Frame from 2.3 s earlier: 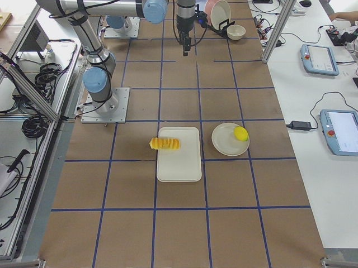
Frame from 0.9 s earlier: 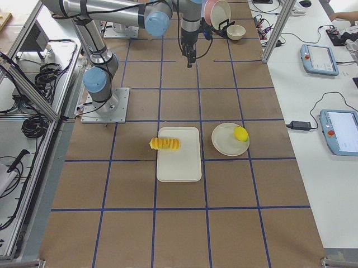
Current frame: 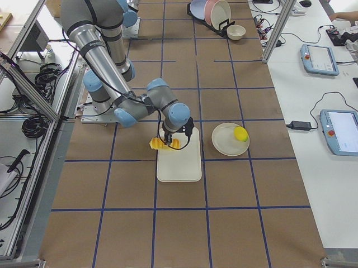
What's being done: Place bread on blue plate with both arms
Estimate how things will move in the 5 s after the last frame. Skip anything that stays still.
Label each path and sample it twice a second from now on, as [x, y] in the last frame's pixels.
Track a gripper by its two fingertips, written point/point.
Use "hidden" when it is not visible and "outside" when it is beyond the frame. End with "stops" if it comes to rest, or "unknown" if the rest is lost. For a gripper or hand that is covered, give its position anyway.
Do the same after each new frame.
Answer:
yellow ridged bread: [165, 143] [165, 143] [165, 143] [167, 142] [173, 138] [178, 123] [181, 90] [182, 68] [181, 52] [186, 47] [192, 42]
blue plate: [199, 8] [199, 8] [199, 8] [200, 7] [201, 5] [201, 4] hidden hidden [204, 11] [200, 28] [196, 47]
left gripper: [167, 145]/[167, 140] [165, 148]/[165, 143] [163, 151]/[163, 145] [164, 151]/[164, 145] [169, 146]/[169, 141] [173, 130]/[173, 125] [177, 93]/[177, 89] [177, 70]/[177, 66] [176, 54]/[176, 51] [181, 49]/[181, 46] [188, 45]/[188, 42]

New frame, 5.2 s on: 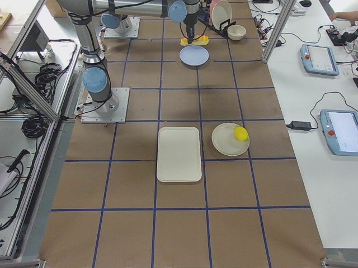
yellow ridged bread: [194, 41] [196, 44] [197, 48] [195, 50] [192, 51] [190, 51] stops
left gripper: [190, 44]/[190, 40] [192, 47]/[192, 44] [194, 50]/[193, 47] [195, 52]/[194, 49] [196, 53]/[194, 49] [197, 53]/[196, 50] [210, 49]/[209, 46] [209, 46]/[208, 43] [200, 45]/[200, 41] [191, 46]/[191, 42] [186, 47]/[186, 44]

